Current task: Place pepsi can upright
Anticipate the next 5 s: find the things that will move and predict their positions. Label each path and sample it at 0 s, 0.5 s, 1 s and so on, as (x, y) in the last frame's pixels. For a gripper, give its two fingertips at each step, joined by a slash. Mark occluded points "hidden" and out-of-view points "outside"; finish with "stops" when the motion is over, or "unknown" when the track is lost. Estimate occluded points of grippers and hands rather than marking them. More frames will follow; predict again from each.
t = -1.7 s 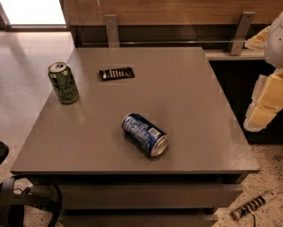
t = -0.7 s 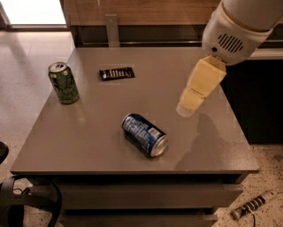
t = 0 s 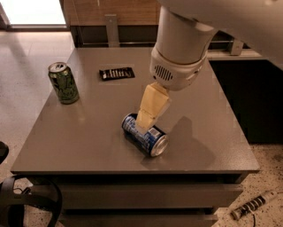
blue Pepsi can: (145, 135) (145, 135) (145, 135) (145, 135) (145, 135) (145, 135) (148, 133) (151, 132) (153, 130) (154, 124) (157, 112)
gripper with yellow fingers: (141, 130)/(181, 73) (136, 129)/(179, 76) (126, 133)/(173, 88) (119, 140)/(169, 98) (120, 144)/(167, 108) (123, 148)/(165, 117) (130, 145)/(162, 121) (136, 141)/(159, 123) (137, 140)/(160, 121) (138, 134)/(161, 115) (139, 121)/(161, 101)

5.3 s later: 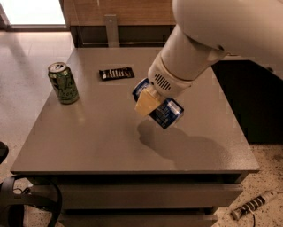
blue Pepsi can: (158, 103) (157, 100) (156, 97) (153, 101) (151, 104) (153, 105) (154, 105) (154, 105) (153, 105) (150, 105) (133, 125)
gripper with yellow fingers: (140, 111)/(161, 92) (139, 106)/(158, 85) (139, 102)/(155, 78) (137, 108)/(153, 82) (137, 112)/(152, 85) (140, 111)/(155, 87) (141, 111)/(157, 87) (140, 111)/(156, 87) (139, 111)/(155, 87) (136, 118)/(153, 88) (136, 127)/(154, 83)

